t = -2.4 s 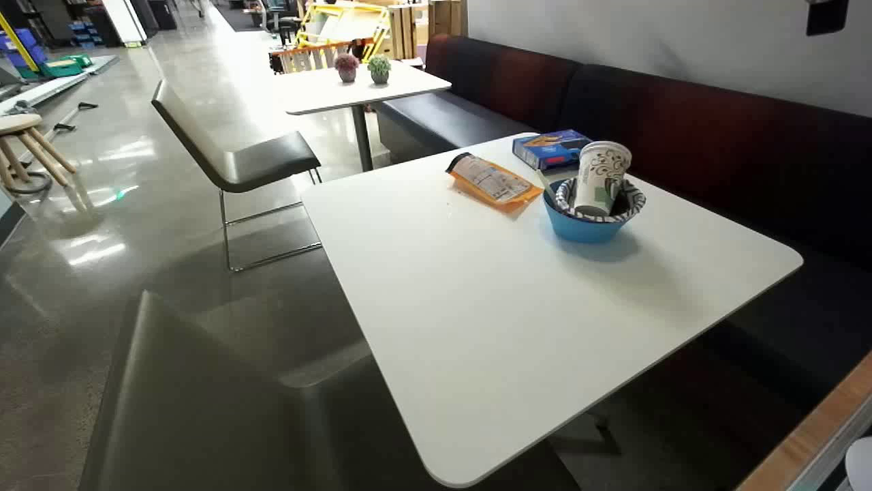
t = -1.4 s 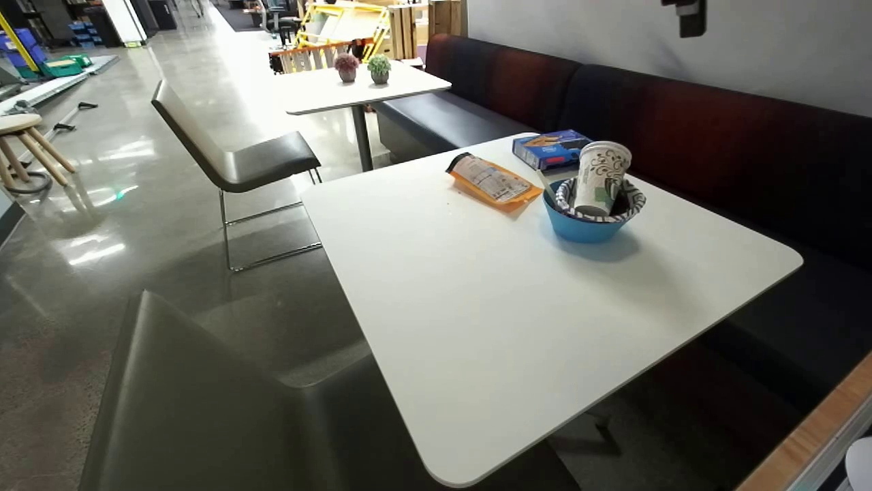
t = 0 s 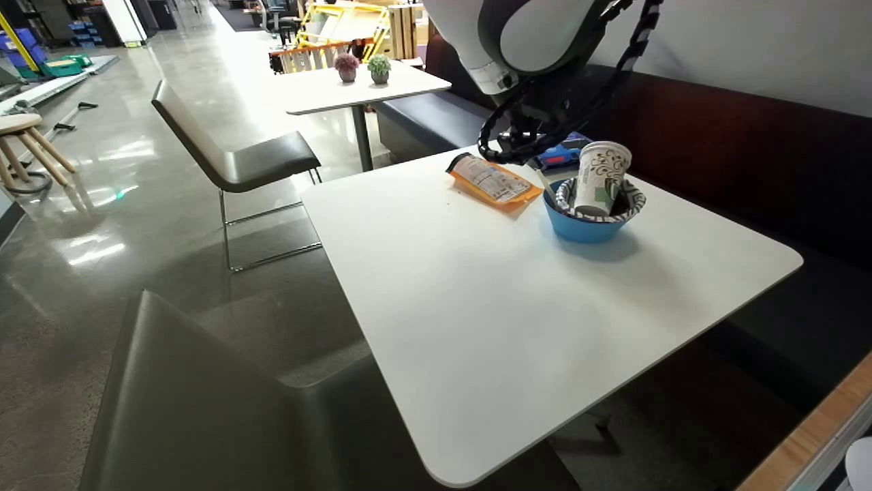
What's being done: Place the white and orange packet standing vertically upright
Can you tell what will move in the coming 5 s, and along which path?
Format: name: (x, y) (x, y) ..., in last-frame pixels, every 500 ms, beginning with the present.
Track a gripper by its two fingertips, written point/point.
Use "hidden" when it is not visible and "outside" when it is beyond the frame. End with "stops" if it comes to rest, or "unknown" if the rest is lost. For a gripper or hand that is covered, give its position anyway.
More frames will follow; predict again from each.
white and orange packet: (493, 181) (493, 181) (493, 181) (493, 181) (492, 179) (491, 174) (489, 170) (505, 134) (521, 102) (526, 100) (514, 116)
gripper: (564, 121)/(538, 163) (562, 115)/(535, 157) (536, 154)/(514, 192) (518, 167)/(500, 205) (509, 174)/(499, 202) (506, 186)/(504, 193) (499, 171)/(498, 172) (504, 111)/(504, 111) (506, 71)/(506, 71) (506, 68)/(506, 68) (492, 73)/(492, 73)

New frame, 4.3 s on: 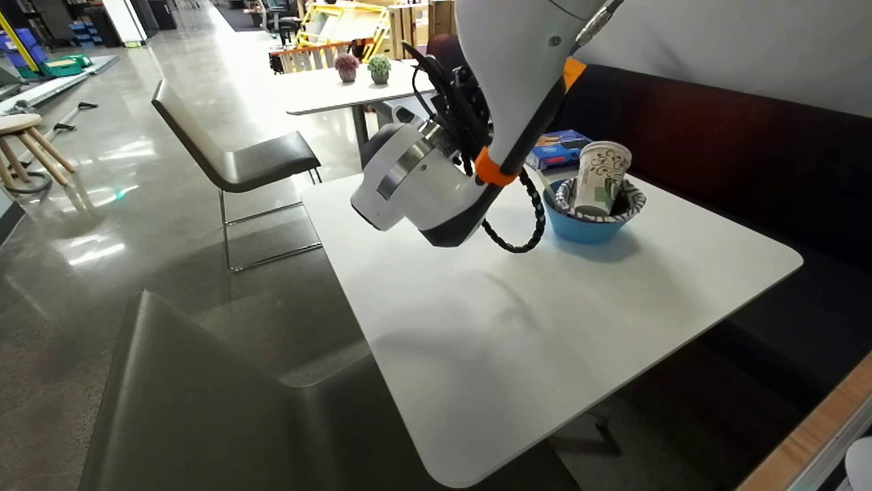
white and orange packet: (530, 94) (518, 111) (506, 129) (491, 147) (477, 152) (465, 150) (457, 149) (460, 151) (461, 156) (451, 162) (446, 165)
gripper: (507, 66)/(507, 67) (502, 69)/(502, 69) (480, 91)/(480, 92) (470, 113)/(470, 114) (446, 123)/(446, 123) (431, 131)/(432, 131) (431, 130)/(431, 130) (436, 118)/(436, 119) (440, 120)/(440, 120) (421, 125)/(433, 125) (397, 126)/(435, 127)

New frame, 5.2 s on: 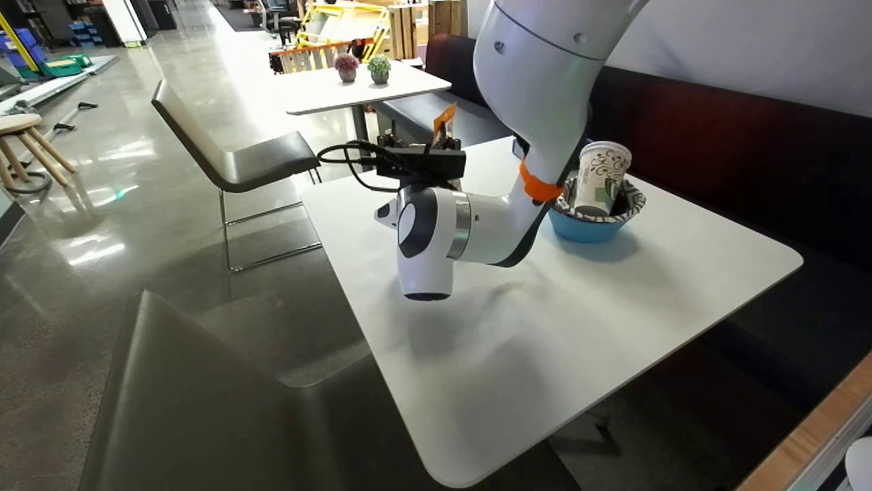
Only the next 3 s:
gripper: (392, 122)/(436, 124) (369, 93)/(418, 98) (356, 69)/(410, 76) (374, 10)/(428, 41) outside/(447, 33) outside/(455, 53) (449, 3)/(451, 65)

